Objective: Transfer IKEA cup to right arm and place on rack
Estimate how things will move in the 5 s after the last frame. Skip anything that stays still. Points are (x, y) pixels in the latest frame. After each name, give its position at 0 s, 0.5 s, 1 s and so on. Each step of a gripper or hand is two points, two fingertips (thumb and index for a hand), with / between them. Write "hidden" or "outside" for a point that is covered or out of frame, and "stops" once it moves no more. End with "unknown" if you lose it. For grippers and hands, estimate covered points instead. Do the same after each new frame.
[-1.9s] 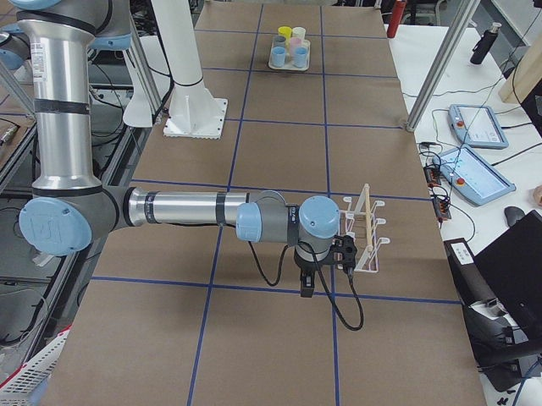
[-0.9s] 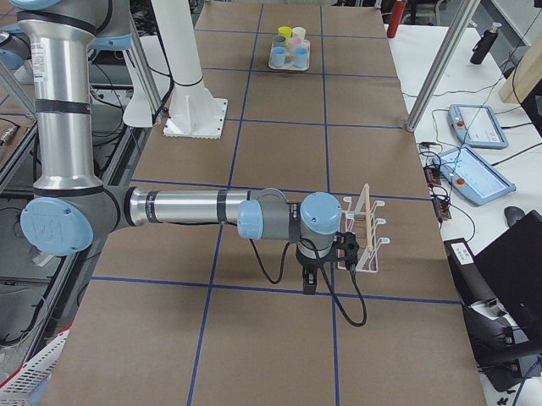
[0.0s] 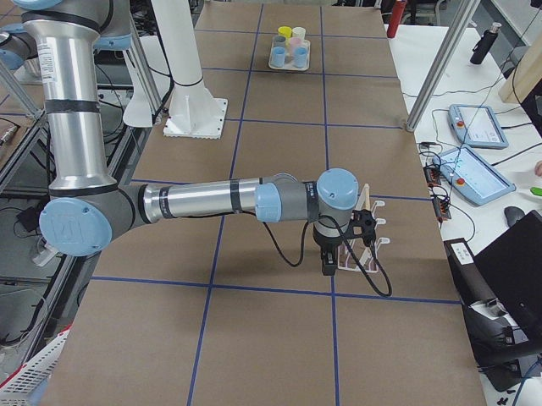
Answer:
yellow cup: (285, 34) (285, 34) (285, 34) (285, 34) (285, 34) (285, 34) (284, 33) (284, 30) (284, 28) (293, 15) (306, 2)
human hand: (539, 174)/(535, 171) (529, 174)/(524, 170) (520, 175)/(514, 170) (515, 179)/(508, 174) (516, 182)/(508, 176) (520, 183)/(514, 179) (522, 183)/(517, 180) (521, 183)/(517, 181) (521, 183)/(517, 182) (524, 182)/(520, 183) (527, 182)/(525, 185)
robot's left gripper: outside/(306, 1) (287, 7)/(287, 12) (287, 14)/(288, 20) (287, 20)/(287, 26) (285, 23)/(285, 29) (284, 25)/(284, 31) (283, 28)/(282, 33) (283, 31)/(283, 32) (283, 22)/(283, 22) (285, 4)/(285, 4) outside
robot's right gripper: (324, 237)/(327, 266) (326, 221)/(331, 249) (329, 212)/(333, 240) (329, 209)/(332, 237) (329, 208)/(332, 236) (338, 187)/(341, 215) (345, 158)/(349, 184) (345, 140)/(352, 164) (344, 122)/(351, 144) (343, 117)/(350, 137) (346, 117)/(352, 137)

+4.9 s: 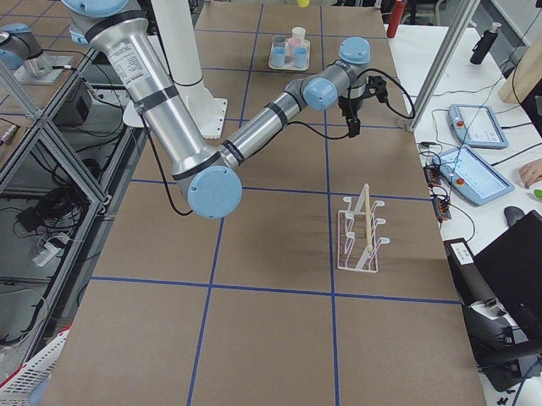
yellow cup: (303, 1) (316, 5) (328, 9) (332, 13) (331, 17) (331, 20) (332, 21) (332, 23) (329, 29) (328, 33) (330, 37)
robot's left gripper: outside outside (327, 5)/(327, 5) (331, 14)/(331, 13) (331, 20)/(332, 20) (325, 27)/(326, 26) (323, 30)/(323, 29) (327, 33)/(327, 32) (324, 38)/(324, 37) (321, 43)/(321, 42) (323, 46)/(323, 45)
robot's right gripper: (344, 116)/(351, 136) (351, 114)/(355, 134) (357, 97)/(357, 119) (360, 82)/(356, 105) (357, 62)/(350, 86) (353, 44)/(344, 68) (348, 35)/(339, 59) (345, 35)/(336, 58) stops

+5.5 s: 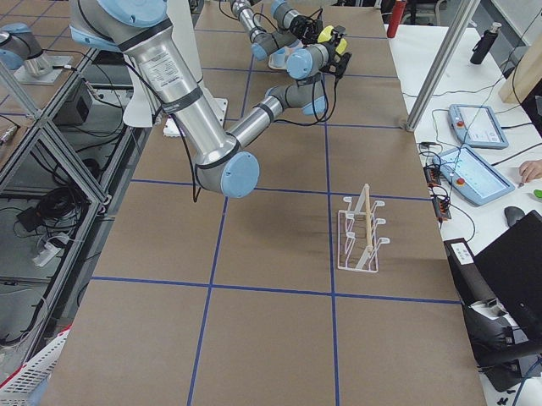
yellow cup: (332, 40) (334, 42) (336, 43) (339, 47) (355, 64) (370, 82) (387, 115) (405, 163) (407, 188) (406, 208) (405, 228)
robot's left gripper: (325, 48)/(326, 47) (327, 50)/(328, 50) (328, 51)/(328, 51) (327, 56)/(332, 46) (323, 59)/(333, 38) (323, 61)/(331, 41) (320, 58)/(325, 41) (312, 47)/(316, 36) (307, 37)/(310, 33) stops
robot's right gripper: (344, 35)/(335, 58) (344, 35)/(335, 58) (344, 36)/(336, 57) (345, 39)/(338, 56) (355, 44)/(348, 62) (375, 66)/(371, 86) (391, 111)/(391, 131) (410, 151)/(411, 170) (419, 195)/(421, 210) (417, 214)/(420, 230) (413, 219)/(416, 235)

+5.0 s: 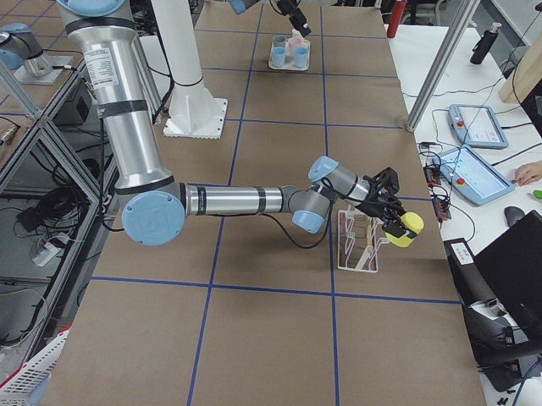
yellow cup: (405, 229) (398, 230) (394, 233) (389, 236) (388, 238) (386, 242) (382, 248) stops
robot's left gripper: (306, 36)/(309, 33) (306, 37)/(309, 34) (306, 37)/(310, 34) (306, 37)/(310, 35) (307, 39)/(310, 37) (307, 40)/(310, 37) (307, 39)/(310, 37) (307, 38)/(311, 35) (311, 23)/(314, 25) (298, 8)/(299, 14) (288, 14)/(290, 21)
robot's right gripper: (412, 220)/(415, 235) (403, 223)/(406, 238) (397, 229)/(399, 245) (394, 227)/(397, 242) (393, 230)/(396, 244) (392, 228)/(395, 245) (396, 224)/(401, 244) (414, 196)/(420, 221) (410, 132)/(411, 159) (374, 91)/(372, 118) (355, 72)/(350, 99)

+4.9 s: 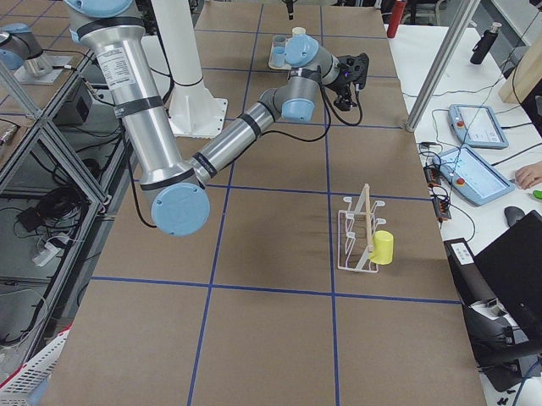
grey cup: (279, 43) (279, 43) (279, 43) (279, 43) (279, 43) (279, 43) (279, 43) (279, 41) (280, 22) (280, 4) hidden
robot's left gripper: (289, 13)/(291, 20) (282, 23)/(285, 30) (278, 27)/(281, 35) (277, 29)/(280, 36) (275, 31)/(278, 39) (275, 34)/(277, 40) (277, 37)/(278, 41) (276, 38)/(276, 38) (279, 19)/(279, 19) outside outside
robot's right gripper: (358, 76)/(353, 103) (347, 63)/(340, 89) (342, 58)/(336, 84) (341, 56)/(335, 82) (340, 56)/(334, 82) (339, 57)/(333, 82) (338, 57)/(333, 82) (338, 57)/(333, 82) (338, 57)/(332, 82) (336, 56)/(330, 82) (332, 55)/(326, 80)

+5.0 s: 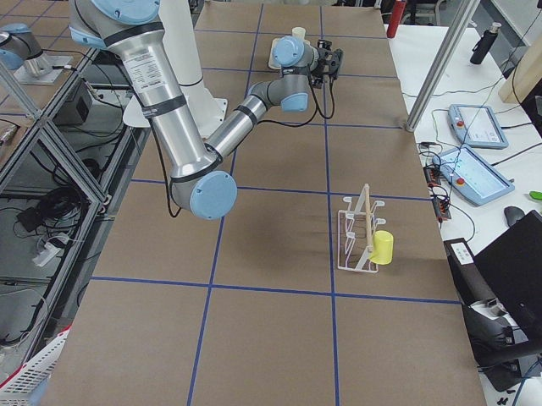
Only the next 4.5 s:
grey cup: hidden hidden (332, 1) (339, 5) (334, 7) (326, 13) (321, 19) (319, 26) (316, 33) (313, 36)
robot's left gripper: outside outside outside (333, 8)/(334, 7) (331, 8)/(331, 7) (322, 16)/(322, 15) (312, 27)/(313, 27) (310, 34)/(311, 33) (309, 38)/(309, 37) (306, 41)/(306, 40)
robot's right gripper: (331, 55)/(325, 80) (323, 45)/(317, 69) (312, 31)/(305, 54) (311, 29)/(304, 52) (312, 27)/(305, 50) (313, 23)/(305, 46) (316, 24)/(308, 46) stops

